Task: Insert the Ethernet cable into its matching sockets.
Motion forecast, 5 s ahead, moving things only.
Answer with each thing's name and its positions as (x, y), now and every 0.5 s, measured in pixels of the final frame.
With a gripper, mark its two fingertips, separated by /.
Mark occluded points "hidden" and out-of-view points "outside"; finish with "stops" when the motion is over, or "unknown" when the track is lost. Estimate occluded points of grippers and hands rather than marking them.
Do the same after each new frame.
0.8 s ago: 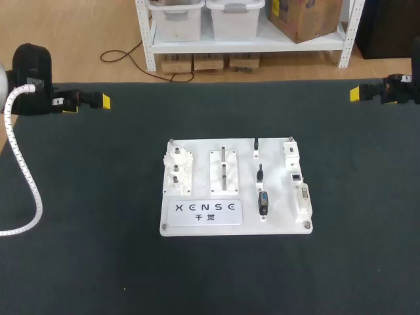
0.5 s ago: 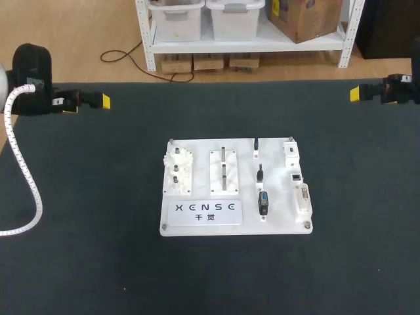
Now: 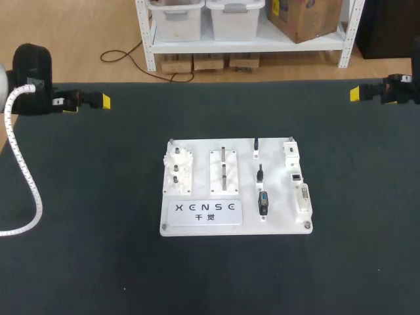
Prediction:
black Ethernet plug: (260, 174) (260, 174) (260, 174) (260, 174) (260, 174) (260, 174) (260, 174) (260, 174) (260, 174) (265, 171) (273, 166)
robot's left gripper: (77, 107)/(107, 104) (126, 98)/(151, 111) (175, 122)/(185, 152) (188, 135)/(188, 169) (189, 140)/(191, 174) stops
robot's right gripper: (353, 97)/(382, 100) (353, 97)/(382, 100) (353, 97)/(382, 100) (353, 97)/(382, 100) (351, 100)/(379, 100) (300, 103)/(335, 100) (264, 143)/(303, 138) (250, 163)/(290, 157) (244, 170)/(284, 165) (252, 172)/(271, 170) (257, 174)/(264, 174)

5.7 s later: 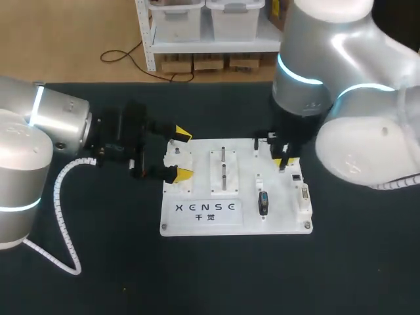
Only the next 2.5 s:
black Ethernet plug: (284, 159) (292, 162) (299, 164) (300, 166) (300, 168) (300, 169)
robot's right gripper: (279, 163)/(285, 163) (295, 165)/(301, 165) (298, 168)/(303, 168) (295, 169)/(301, 169) (297, 171)/(303, 171) (296, 173)/(302, 173)

